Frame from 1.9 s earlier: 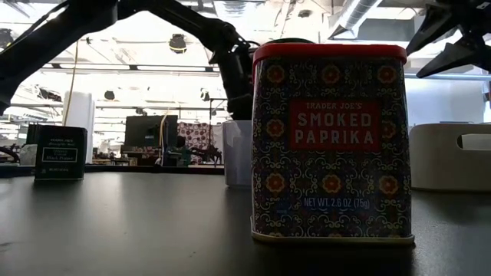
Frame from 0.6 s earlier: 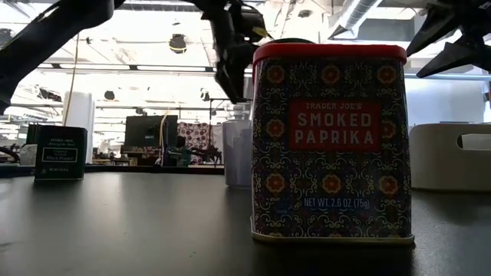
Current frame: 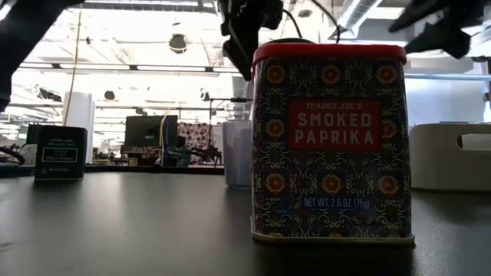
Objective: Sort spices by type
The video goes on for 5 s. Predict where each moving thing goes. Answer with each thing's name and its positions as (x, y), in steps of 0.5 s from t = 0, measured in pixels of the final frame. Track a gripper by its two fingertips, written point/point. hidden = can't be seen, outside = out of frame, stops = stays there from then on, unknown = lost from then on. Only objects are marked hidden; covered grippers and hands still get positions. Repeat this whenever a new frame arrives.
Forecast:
smoked paprika tin with red lid: (331, 144) (331, 144) (331, 144) (331, 144) (331, 144) (331, 144) (331, 144) (331, 144) (343, 95) (355, 46) (347, 22)
robot's left gripper: (242, 79)/(246, 68) (194, 72)/(198, 64) (119, 79)/(117, 65) (115, 79)/(110, 65) (113, 79)/(108, 65) (104, 79)/(92, 63) (99, 77)/(85, 60) stops
robot's right gripper: (376, 51)/(382, 74) (359, 21)/(360, 48) (343, 33)/(351, 63) (332, 9)/(336, 45) (352, 23)/(336, 49) (419, 132)/(361, 140) (313, 168)/(304, 167) (273, 126)/(276, 151) (249, 122)/(260, 145) (423, 55)/(382, 91) (319, 15)/(313, 31)

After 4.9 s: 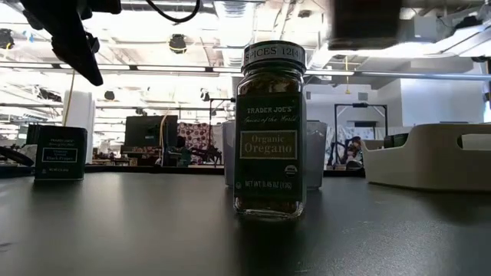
smoked paprika tin with red lid: (365, 7) (294, 67) hidden hidden hidden hidden hidden hidden hidden hidden hidden
robot's left gripper: (98, 78)/(87, 59) (104, 74)/(92, 53) (120, 67)/(110, 48) stops
robot's right gripper: (344, 3)/(336, 24) (276, 73)/(270, 80) (261, 114)/(256, 120) (254, 139)/(250, 143) (259, 144)/(256, 147) (258, 144)/(256, 148) (255, 142)/(253, 146) (256, 143)/(255, 147) (255, 142)/(253, 145) (254, 141)/(253, 145) (253, 135)/(252, 141)

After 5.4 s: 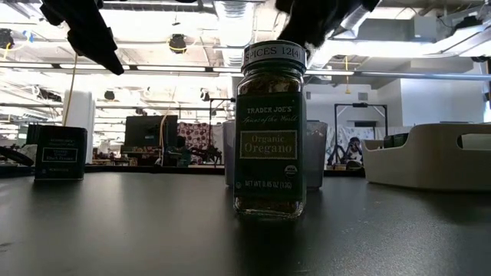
dark green black pepper tin: (61, 153) (61, 153) (61, 153) (61, 153) (62, 151) (101, 105) (174, 53) (255, 12) (269, 9) (281, 6) (284, 4)
robot's left gripper: (119, 67)/(110, 48) (128, 70)/(134, 50) (82, 88)/(87, 83) (59, 114)/(52, 115) (55, 131)/(51, 133) (93, 90)/(91, 86) (157, 46)/(155, 40) (234, 18)/(236, 8) (244, 10)/outside (253, 6)/outside (260, 4)/outside
robot's right gripper: (259, 63)/(258, 77) (300, 62)/(302, 84) (311, 78)/(313, 94) (311, 82)/(311, 95) (312, 84)/(310, 95) (341, 69)/(344, 77) (366, 51)/(375, 69) (297, 31)/(302, 52) outside/(278, 23) outside/(266, 10) outside/(267, 8)

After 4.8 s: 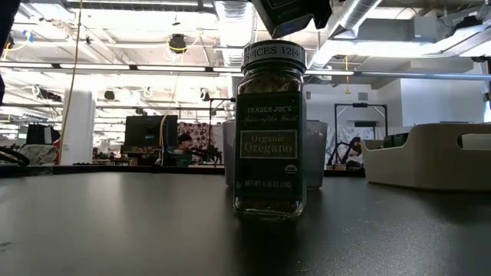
dark green black pepper tin: (282, 5) (288, 2) (285, 4) (320, 15) (354, 27) hidden hidden hidden hidden hidden hidden
robot's left gripper: (256, 6)/outside (260, 2)/outside (260, 4)/outside (260, 13)/outside outside (208, 4)/outside outside outside stops
robot's right gripper: outside/(267, 12) outside/(268, 3) outside/(268, 6) (272, 2)/(271, 15) (329, 30)/(329, 39) (326, 7)/(324, 21) outside outside outside outside outside

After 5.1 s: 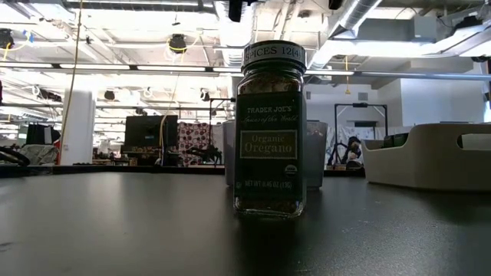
dark green black pepper tin: hidden hidden (252, 0) (244, 8) (238, 11) (234, 15) (233, 17) (239, 21) (291, 32) (398, 46) (448, 86)
robot's left gripper: outside outside (255, 10)/outside (231, 31)/(233, 22) (226, 31)/(225, 24) (221, 34)/(219, 28) (221, 34)/(219, 28) (221, 36)/(220, 26) (218, 40)/(218, 24) (200, 11)/outside (199, 17)/outside
robot's right gripper: outside outside outside outside outside/(240, 13) (231, 0)/(233, 17) (232, 6)/(233, 14) (235, 9)/(235, 18) (271, 28)/(270, 35) (378, 45)/(372, 52) (437, 90)/(425, 94)

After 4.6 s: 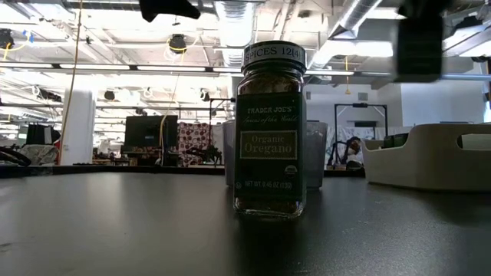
dark green black pepper tin: (419, 48) (455, 96) (459, 129) (460, 150) (460, 150) (461, 151) stops
robot's left gripper: (197, 14)/outside (199, 17)/outside (199, 17)/outside (199, 17)/outside (203, 11)/outside (203, 11)/outside (203, 10)/outside (203, 10)/outside (188, 27)/(198, 4) (121, 56)/(144, 37) (39, 52)/(76, 39)
robot's right gripper: (400, 54)/(393, 62) (442, 99)/(429, 103) (440, 132)/(427, 132) (441, 159)/(426, 157) (443, 160)/(425, 158) (445, 161)/(425, 158) (449, 160)/(422, 156) (438, 84)/(415, 96) (381, 51)/(372, 68) (348, 87)/(351, 93) (340, 86)/(341, 89)

